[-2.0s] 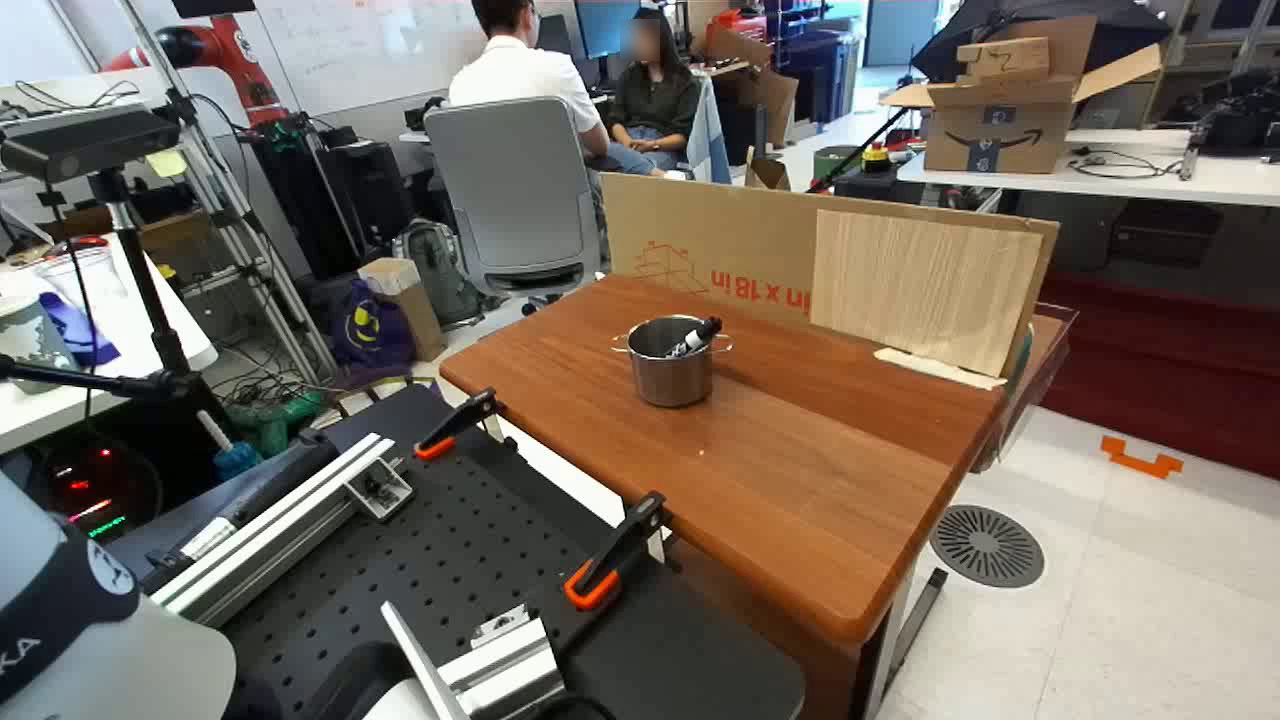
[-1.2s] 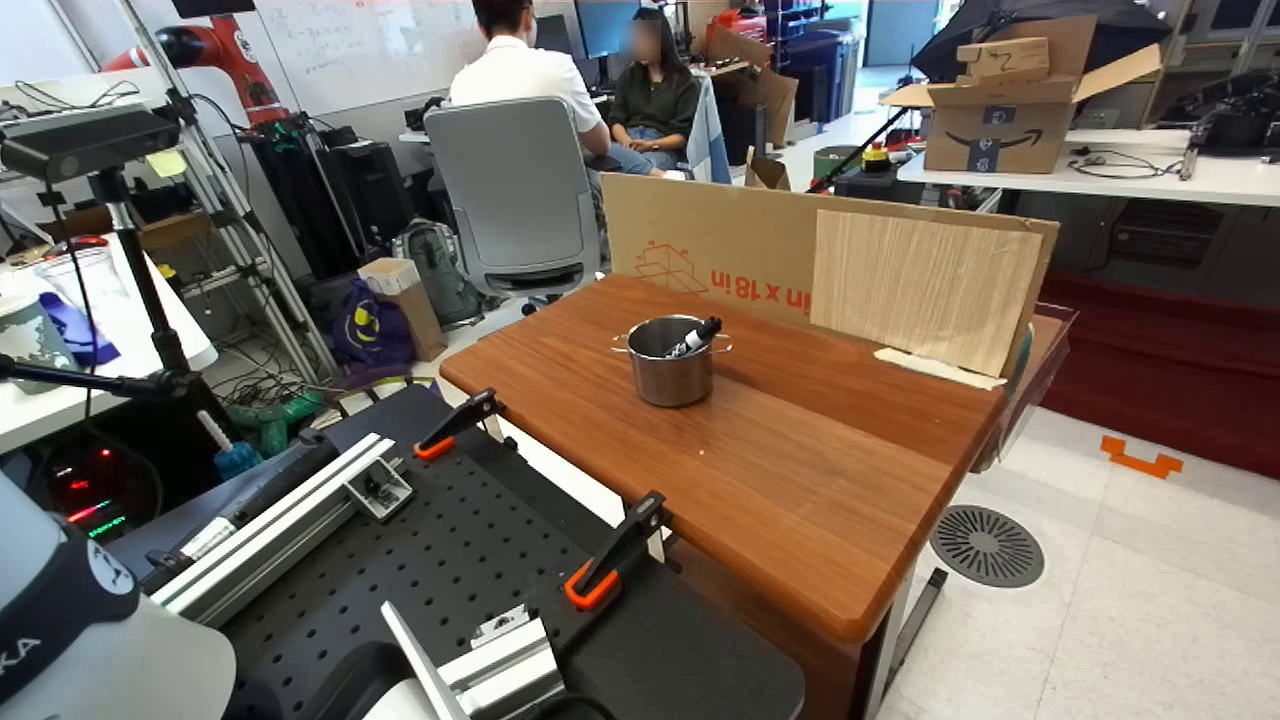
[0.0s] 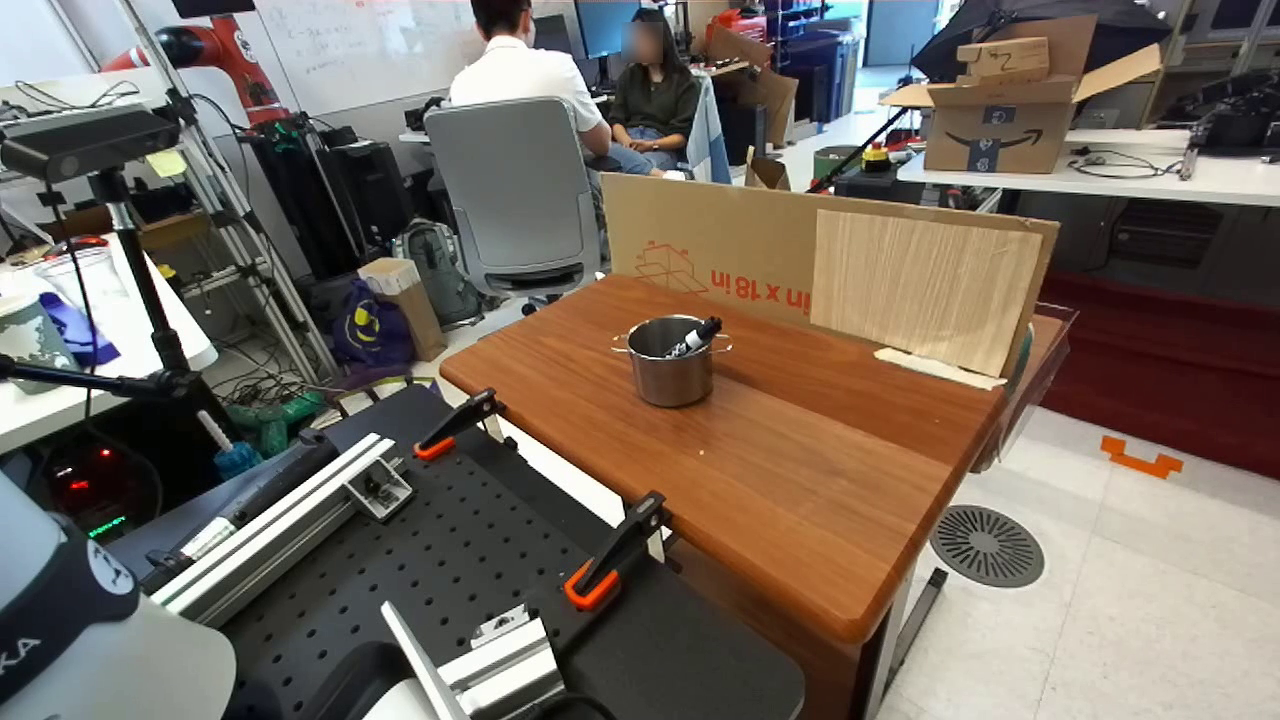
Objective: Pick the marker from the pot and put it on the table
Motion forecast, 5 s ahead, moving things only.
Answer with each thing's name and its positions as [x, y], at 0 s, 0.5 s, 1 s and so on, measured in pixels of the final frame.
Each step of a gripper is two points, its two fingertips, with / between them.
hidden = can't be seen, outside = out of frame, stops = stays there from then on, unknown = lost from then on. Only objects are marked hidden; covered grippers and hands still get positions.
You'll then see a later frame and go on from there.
gripper: outside outside outside outside [682, 140]/[616, 100] [682, 208]/[656, 157] [700, 256]/[689, 207] [704, 309]/[699, 264] [716, 326]/[713, 285] [719, 343]/[715, 303] [717, 347]/[714, 320]

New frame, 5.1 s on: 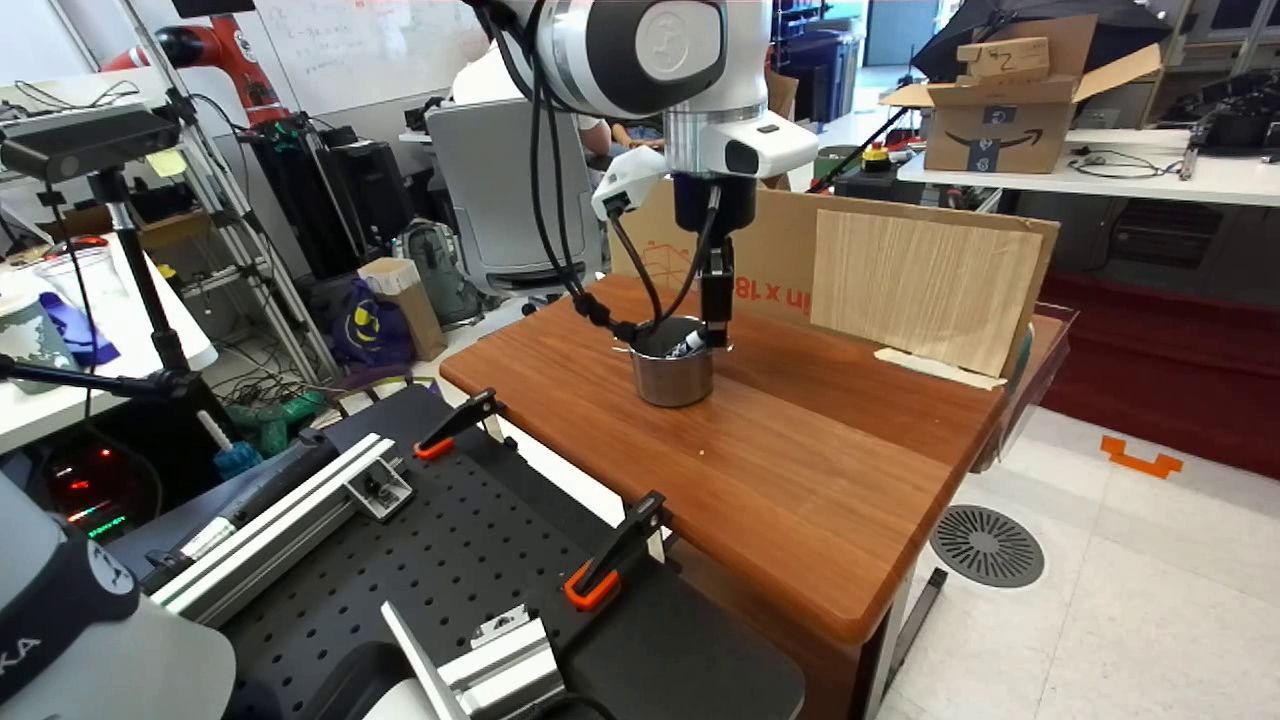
black and white Expo marker: [682, 350] [682, 348] [688, 330] [722, 315] [770, 336] [802, 353] [806, 390] [792, 400] stops
gripper: [717, 345]/[715, 322] [720, 336]/[719, 328] [732, 315]/[731, 307] [769, 293]/[764, 284] [829, 316]/[821, 305] [859, 334]/[851, 324] [863, 381]/[855, 371] [849, 402]/[842, 392] [859, 400]/[841, 379] [870, 404]/[832, 361] [869, 384]/[828, 341]

